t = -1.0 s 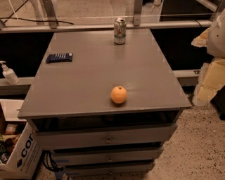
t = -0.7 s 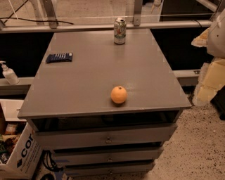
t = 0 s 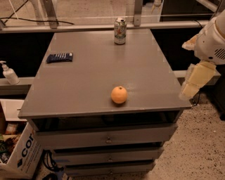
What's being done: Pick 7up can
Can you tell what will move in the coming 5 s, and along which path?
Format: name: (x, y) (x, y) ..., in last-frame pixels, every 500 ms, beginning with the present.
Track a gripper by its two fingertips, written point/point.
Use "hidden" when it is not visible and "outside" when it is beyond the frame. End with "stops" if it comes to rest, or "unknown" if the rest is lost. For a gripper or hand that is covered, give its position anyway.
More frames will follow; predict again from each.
robot gripper: (183, 97)/(183, 46) (170, 90)/(176, 44) (157, 80)/(170, 39) (152, 69)/(168, 33) (148, 69)/(165, 35) (142, 65)/(162, 36) (139, 58)/(162, 33) (134, 52)/(157, 30) (129, 49)/(151, 28) (123, 47)/(146, 28) (119, 47)/(141, 28)

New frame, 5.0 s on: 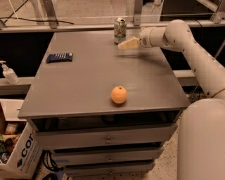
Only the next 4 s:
7up soda can: (120, 31) (120, 31) (120, 31) (120, 31) (120, 31) (121, 31) (123, 29) (124, 26) (126, 23)
robot gripper: (119, 47)/(141, 28) (116, 45)/(138, 27) (112, 42)/(133, 26) (110, 39)/(128, 25) (113, 36)/(117, 29) (115, 36)/(118, 29) (116, 34)/(120, 27) (117, 32)/(121, 24) (118, 29)/(123, 21)

